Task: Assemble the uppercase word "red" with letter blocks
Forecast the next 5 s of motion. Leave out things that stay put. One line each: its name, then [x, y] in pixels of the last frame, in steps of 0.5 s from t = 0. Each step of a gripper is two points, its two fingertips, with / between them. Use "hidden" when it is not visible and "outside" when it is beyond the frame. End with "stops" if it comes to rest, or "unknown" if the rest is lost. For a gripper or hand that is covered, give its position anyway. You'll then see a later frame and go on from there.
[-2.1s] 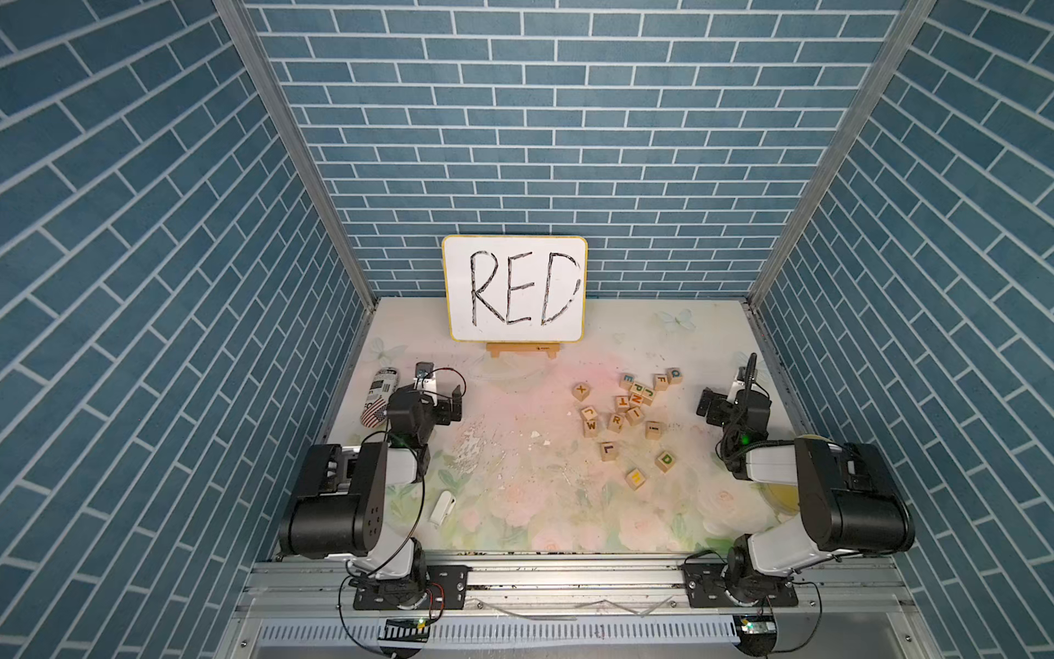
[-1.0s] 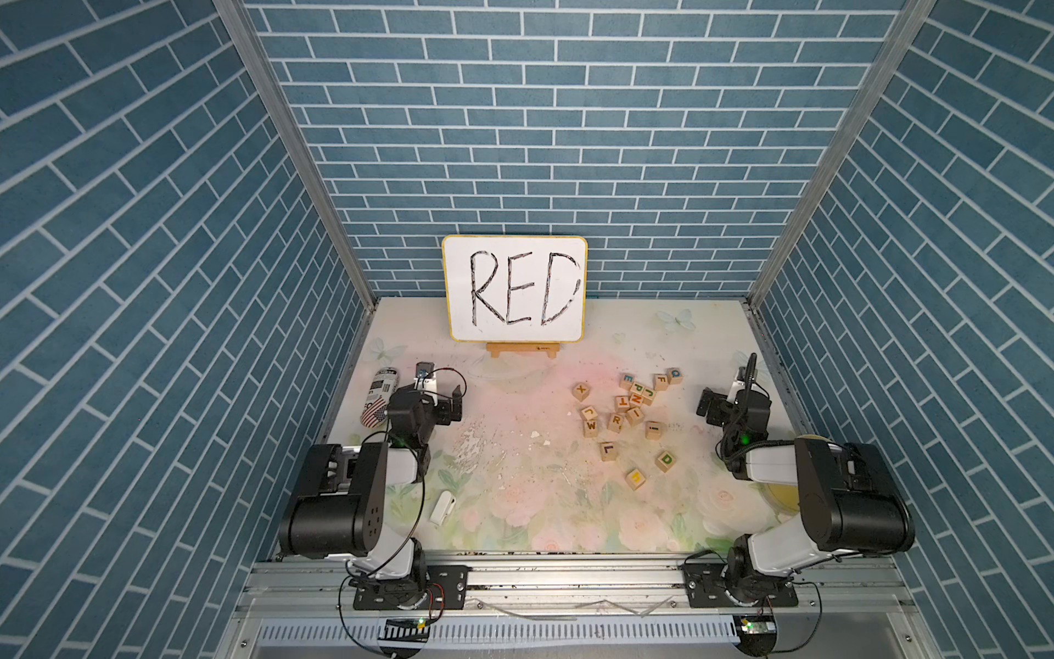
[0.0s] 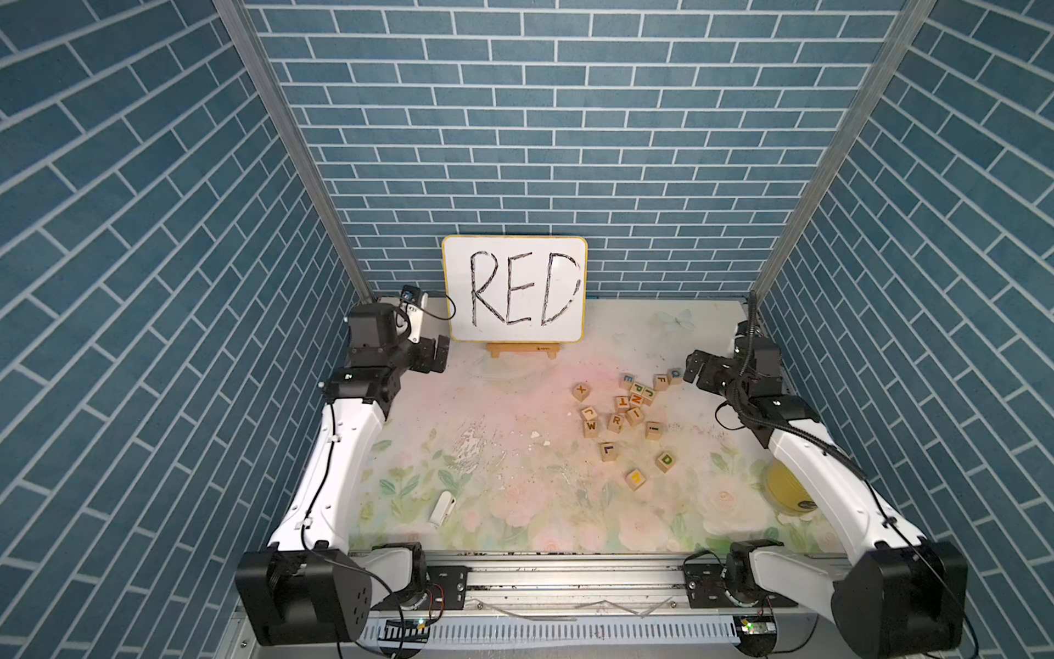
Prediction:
wooden letter block R: [616, 422] [616, 422] [616, 422] [616, 422] [616, 422] [616, 422] [616, 422] [616, 422] hidden hidden [538, 415]
robot's left gripper: [401, 329]/[447, 340] [397, 357]/[443, 367] [406, 369]/[450, 380] [413, 371]/[455, 382] [416, 378]/[458, 387] [414, 379]/[457, 389] [414, 382]/[457, 392] [406, 377]/[451, 388] [394, 372]/[442, 384] stops
robot's right gripper: [689, 358]/[728, 371] [672, 396]/[696, 404] [627, 407]/[649, 411] [604, 416]/[625, 418] [609, 418]/[630, 422] [608, 422]/[627, 425] [611, 424]/[623, 426] [612, 424]/[624, 425] [578, 389]/[591, 390] [529, 409]/[541, 407] [532, 417]/[544, 415]

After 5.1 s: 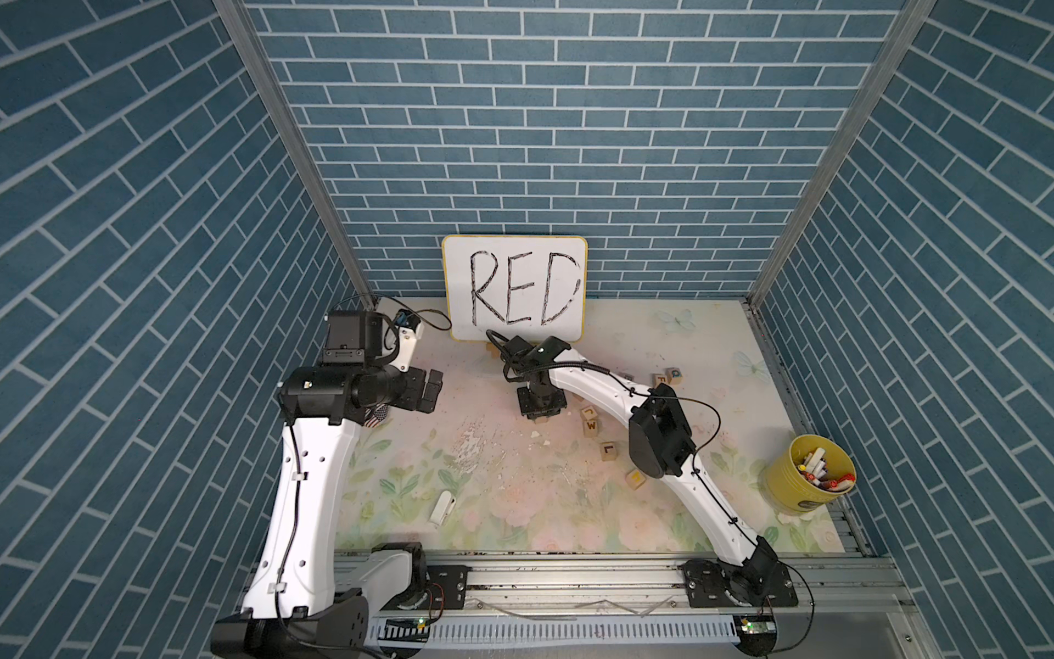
robot's left gripper: [392, 374]/[440, 386] [395, 376]/[443, 388] [383, 359]/[435, 362] [464, 374]/[507, 386] [501, 391]/[539, 397] [515, 404]/[551, 406] [518, 408]/[550, 410] [523, 412]/[544, 414] [524, 416]/[537, 417] [519, 409]/[531, 412] [474, 404]/[486, 408]
robot's right gripper: [532, 418]/[544, 416] [526, 417]/[544, 413] [533, 396]/[555, 391] [612, 395]/[633, 394] [644, 427]/[665, 429] [646, 431]/[667, 434] [645, 434]/[665, 436] [644, 434]/[664, 436] [645, 436]/[665, 438] [643, 434]/[662, 436] [632, 432]/[650, 433]

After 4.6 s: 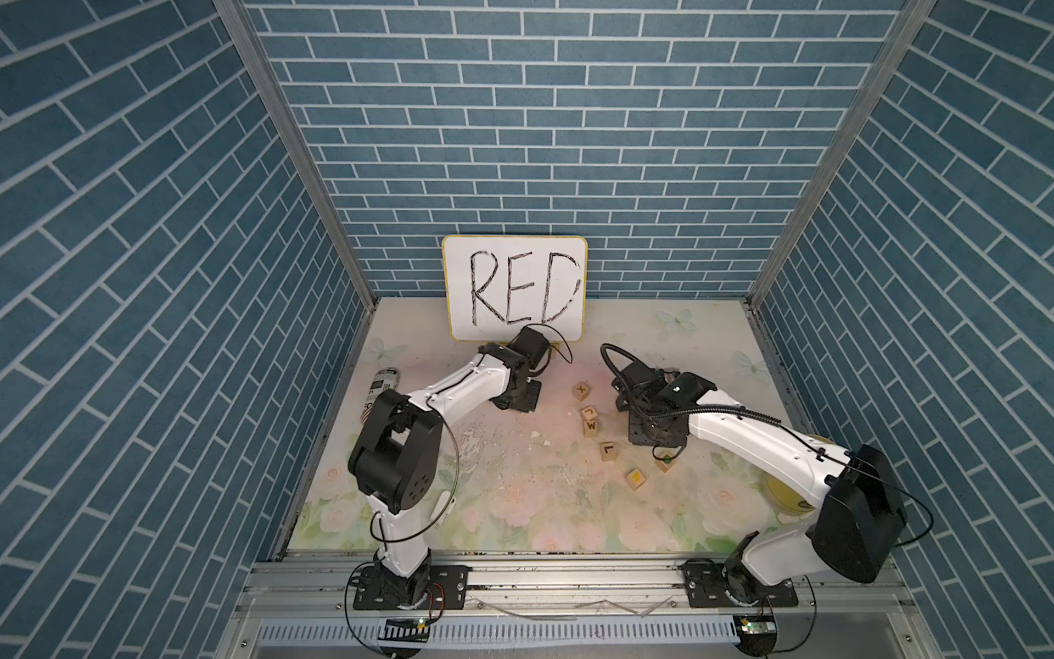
robot's left gripper: [511, 400]/[523, 404] [462, 408]/[474, 412] [454, 407]/[465, 411] [447, 402]/[459, 405] [445, 403]/[459, 406] [440, 393]/[464, 397] [444, 343]/[480, 355] [454, 360]/[489, 374] [455, 363]/[491, 379] [450, 367]/[486, 383] [448, 370]/[485, 386]
robot's right gripper: [640, 434]/[659, 436] [630, 432]/[648, 433] [627, 432]/[646, 432] [627, 432]/[646, 432] [626, 432]/[647, 432] [627, 430]/[650, 431] [632, 417]/[651, 418] [638, 401]/[659, 405] [622, 367]/[640, 371] [619, 368]/[636, 372] [618, 378]/[632, 381]

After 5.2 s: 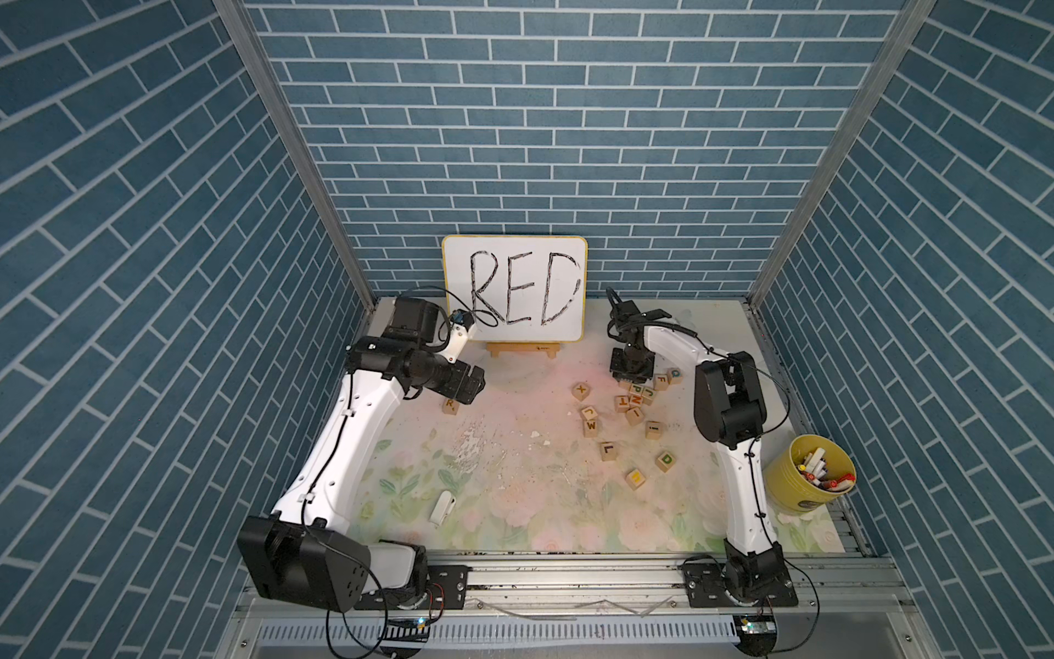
wooden letter block E: [626, 381] [626, 381] hidden hidden hidden hidden hidden [543, 438] [543, 438] [543, 438] hidden
robot's left gripper: [446, 370]/[483, 386] [444, 369]/[481, 385] [434, 366]/[474, 384] [427, 368]/[470, 388] [437, 372]/[476, 400] [441, 378]/[478, 408] [441, 379]/[478, 409] [439, 374]/[476, 405] [432, 377]/[470, 410] [497, 402]/[518, 439] [533, 411]/[549, 442]
robot's right gripper: [617, 380]/[631, 382] [617, 381]/[628, 383] [612, 380]/[623, 381] [577, 380]/[588, 378] [538, 433]/[549, 429] [536, 440]/[547, 434] [534, 443]/[546, 436] [529, 433]/[546, 424] [545, 385]/[562, 380] [622, 391]/[641, 389] [645, 416]/[662, 417]

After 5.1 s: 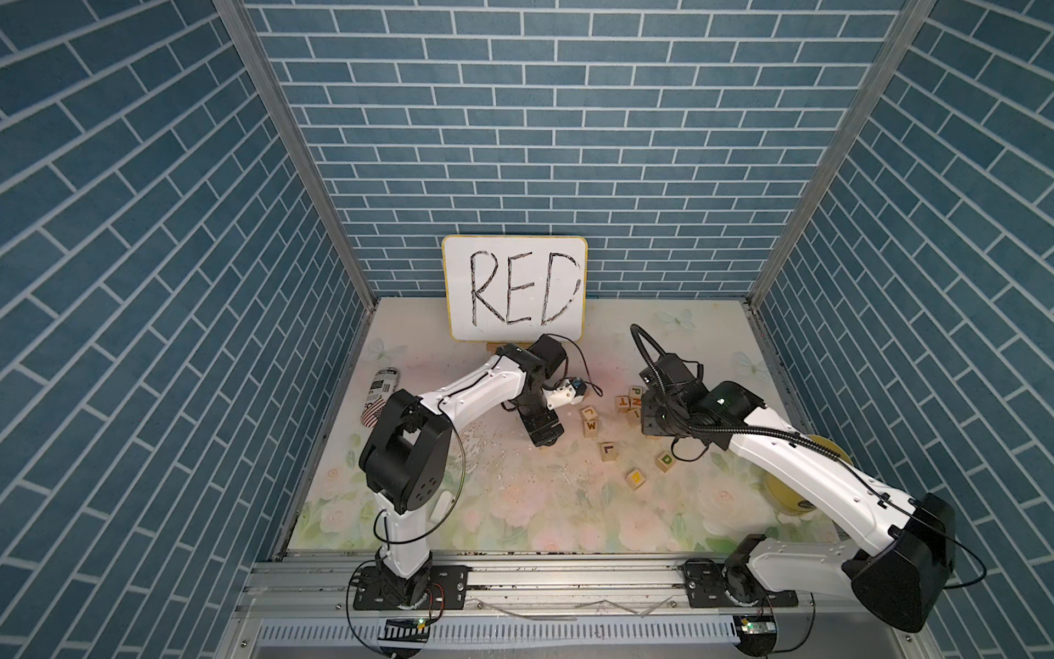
robot's left gripper: [536, 413]/[552, 444] [540, 420]/[555, 446] [535, 429]/[547, 452] [537, 429]/[548, 449] [540, 434]/[545, 445] [520, 415]/[528, 424] [479, 403]/[490, 408] [474, 410]/[485, 413] stops

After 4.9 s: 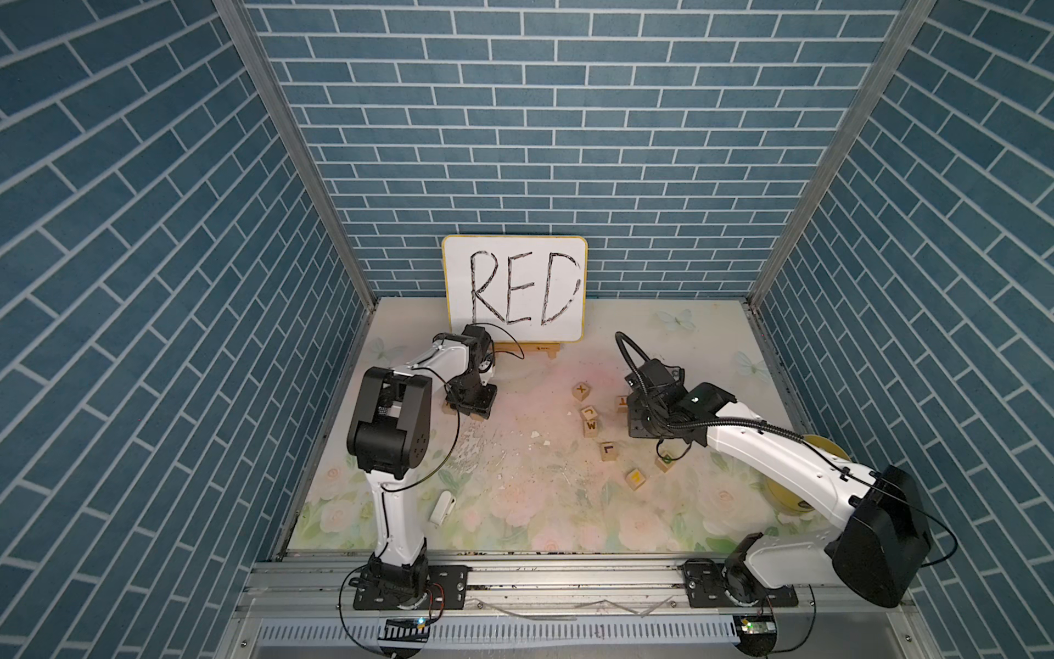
robot's left gripper: [470, 413]/[487, 417] [460, 371]/[488, 380] [474, 352]/[505, 375] [485, 360]/[514, 386] [485, 365]/[514, 392] [485, 370]/[514, 396] [486, 369]/[515, 396] [486, 372]/[514, 399] [479, 371]/[510, 396] [459, 363]/[495, 387] [444, 366]/[482, 390]
robot's right gripper: [632, 422]/[649, 422] [641, 424]/[664, 425] [670, 452]/[697, 457] [661, 454]/[686, 462] [654, 449]/[678, 457] [653, 455]/[677, 464] [653, 459]/[675, 468] [652, 461]/[669, 468] [656, 460]/[669, 465] [623, 411]/[636, 414] [559, 408]/[571, 409]

